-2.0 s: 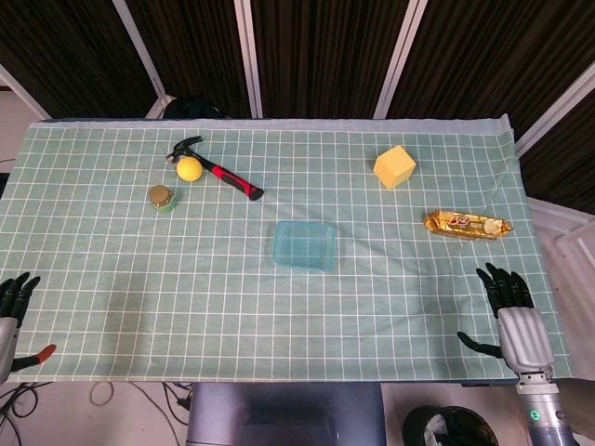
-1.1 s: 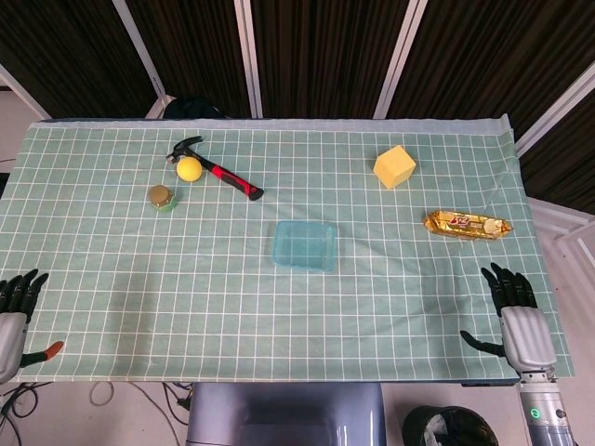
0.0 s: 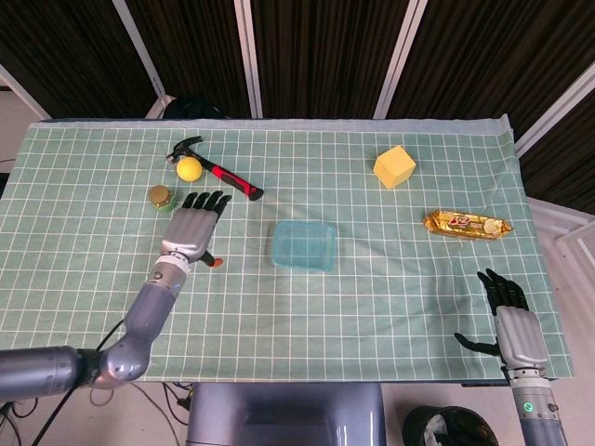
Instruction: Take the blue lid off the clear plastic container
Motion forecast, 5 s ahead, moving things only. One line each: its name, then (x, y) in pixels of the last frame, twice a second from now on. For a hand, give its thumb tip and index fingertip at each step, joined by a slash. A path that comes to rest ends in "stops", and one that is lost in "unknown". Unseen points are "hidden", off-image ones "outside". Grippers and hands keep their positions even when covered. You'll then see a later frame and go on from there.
blue plastic lid: (304, 245) (304, 245) (304, 246) (306, 248) (308, 252) (301, 270) (297, 286) (304, 292) (306, 295) stops
clear plastic container: (304, 248) (304, 248) (304, 248) (306, 250) (308, 253) (301, 271) (297, 288) (304, 293) (306, 296) stops
left robot hand: (222, 261)/(231, 196) (264, 270)/(276, 209) (287, 272)/(298, 215) (294, 276)/(306, 219) (296, 278)/(312, 225) (282, 291)/(308, 242) (275, 305)/(308, 258) (282, 309)/(315, 263) (283, 312)/(316, 267) stops
right robot hand: (455, 334)/(478, 272) (453, 335)/(477, 274) (453, 336)/(476, 275) (453, 337)/(476, 276) (453, 337)/(475, 277) (434, 340)/(452, 278) (392, 343)/(403, 277) (344, 346)/(351, 281) (319, 339)/(328, 276) (311, 337)/(321, 275) (311, 334)/(324, 271)

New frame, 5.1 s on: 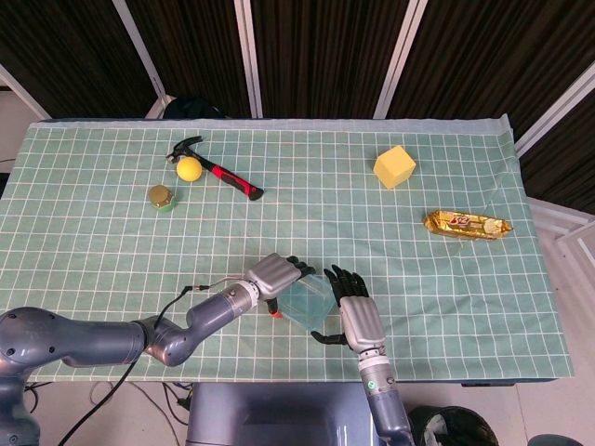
blue plastic lid: (305, 299) (303, 297) (303, 296) (303, 295) (299, 295) (298, 293) (298, 292) (297, 290) (298, 288) (302, 289) (306, 274)
left robot hand: (281, 316)/(315, 270) (279, 315)/(313, 269) (279, 314)/(312, 269) (278, 313)/(312, 269) (277, 313)/(311, 268) (276, 312)/(310, 268) (275, 312)/(309, 267) (274, 311)/(309, 266) (275, 310)/(309, 265) (279, 311)/(312, 266) (275, 303)/(310, 251)
right robot hand: (311, 333)/(324, 269) (309, 329)/(325, 267) (307, 325)/(326, 263) (305, 322)/(325, 259) (306, 324)/(321, 260) (303, 321)/(320, 256) (302, 320)/(319, 256) (301, 317)/(318, 253) (304, 311)/(318, 249) (311, 297)/(325, 243) (318, 289)/(322, 283)

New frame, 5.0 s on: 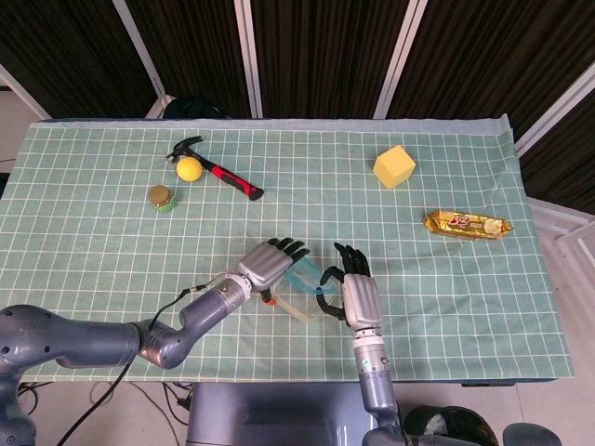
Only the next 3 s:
blue plastic lid: (306, 274) (308, 270) (311, 268) (321, 269) (346, 256) (357, 254) (355, 258)
clear plastic container: (301, 294) (300, 293) (290, 295) (273, 304) stops
left robot hand: (275, 303)/(310, 251) (275, 298)/(309, 245) (267, 290)/(300, 235) (254, 289)/(287, 232) (236, 281)/(265, 221) (223, 275)/(247, 212) (188, 281)/(204, 215)
right robot hand: (318, 289)/(322, 283) (319, 288)/(322, 281) (319, 282)/(325, 279) (323, 278)/(333, 286) (346, 262)/(356, 272) (391, 248)/(410, 230) (424, 264)/(454, 217)

